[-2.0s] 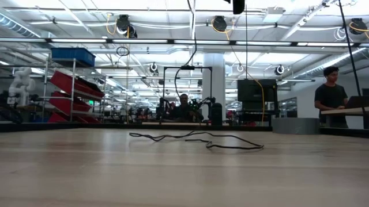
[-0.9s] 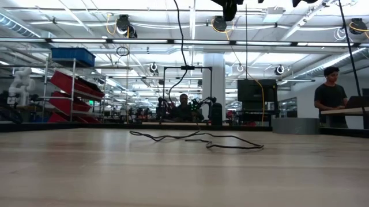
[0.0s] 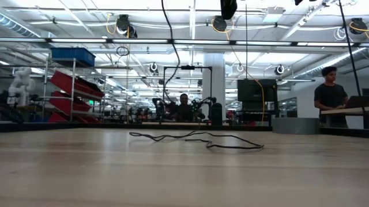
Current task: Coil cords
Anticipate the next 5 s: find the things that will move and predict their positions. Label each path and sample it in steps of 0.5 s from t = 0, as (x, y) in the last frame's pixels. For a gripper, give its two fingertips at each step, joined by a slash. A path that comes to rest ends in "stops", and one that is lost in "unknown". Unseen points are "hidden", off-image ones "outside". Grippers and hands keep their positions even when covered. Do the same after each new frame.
black cord: (186, 112) (186, 112) (191, 112) (196, 112) (194, 112) (191, 112) (189, 112) (190, 112) (194, 112) stops
robot's left gripper: outside outside outside outside outside outside outside outside (176, 4)/outside outside outside

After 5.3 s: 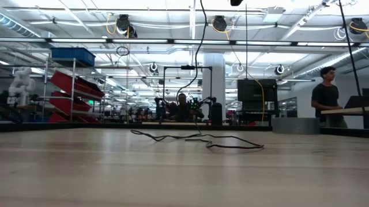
black cord: (195, 112) (195, 112) (195, 112) (191, 112) (189, 112) (189, 112) (189, 112) (188, 112) (187, 112) (187, 112) (191, 112)

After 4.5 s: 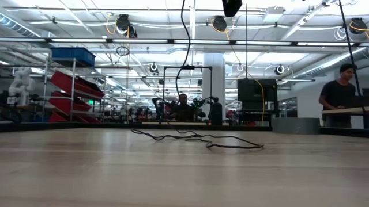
black cord: (187, 112) (191, 112) (193, 112) (195, 112) (197, 112) (197, 112) (198, 112) (200, 112) (200, 112) (200, 112) (197, 111)
robot's left gripper: outside outside outside outside outside outside (214, 9)/(219, 1) (213, 16)/(216, 7) (216, 33)/(220, 26) (218, 41)/(222, 34) (219, 41)/(219, 41)

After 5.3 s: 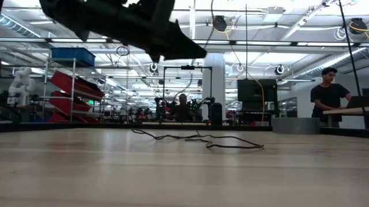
black cord: (193, 110) (184, 108) (175, 105) (170, 103) (165, 101) (161, 99) (174, 99) (176, 101) (176, 105) (177, 103) (178, 102)
black spool: hidden hidden hidden hidden (195, 5) (187, 15) (192, 21) (192, 23) (192, 18) (200, 10) (208, 2)
robot's left gripper: (203, 51)/(204, 51) (159, 31)/(159, 30) (151, 3)/(151, 3) outside outside outside outside outside (207, 15)/(207, 15) (207, 17)/(211, 13) (200, 22)/(207, 16)
robot's right gripper: outside outside outside outside (203, 10)/(203, 10) (202, 15)/(202, 15) (206, 21)/(206, 21) (206, 21)/(206, 21) (207, 15)/(207, 15) outside outside

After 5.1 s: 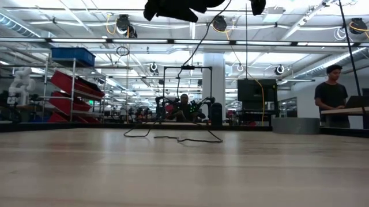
black cord: (178, 101) (177, 100) (176, 99) (176, 99) (176, 99) (175, 99) (171, 97) (160, 89) (147, 84) (131, 85) (137, 77)
black spool: (209, 1) hidden hidden hidden hidden hidden hidden hidden hidden (206, 3) (205, 7)
robot's left gripper: (201, 18)/(207, 11) (184, 28)/(190, 24) (187, 12)/(191, 8) (200, 35)/(203, 33) (202, 50)/(205, 49) (200, 50)/(202, 50) (191, 40)/(191, 40) (170, 36)/(170, 36) outside outside outside
robot's right gripper: outside outside outside outside outside outside outside outside outside (217, 5)/(217, 5) (218, 7)/(218, 7)

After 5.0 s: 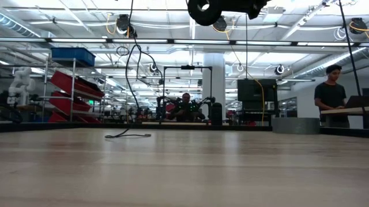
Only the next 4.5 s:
black cord: (137, 76) (139, 63) (175, 61) (203, 75) (201, 89) (196, 93) (180, 96) (175, 99) (178, 101) (183, 105)
black spool: (205, 7) (203, 12) (196, 15) (195, 17) (196, 12) hidden hidden (216, 1) hidden hidden
robot's left gripper: outside outside outside outside outside (219, 4)/(221, 3) outside (187, 10)/(187, 10) (207, 15)/(207, 15) (197, 49)/(198, 49)
robot's right gripper: (218, 7)/(218, 7) (216, 12)/(216, 12) (210, 15)/(210, 15) (208, 16)/(208, 16) (210, 11)/(210, 11) outside outside outside outside outside

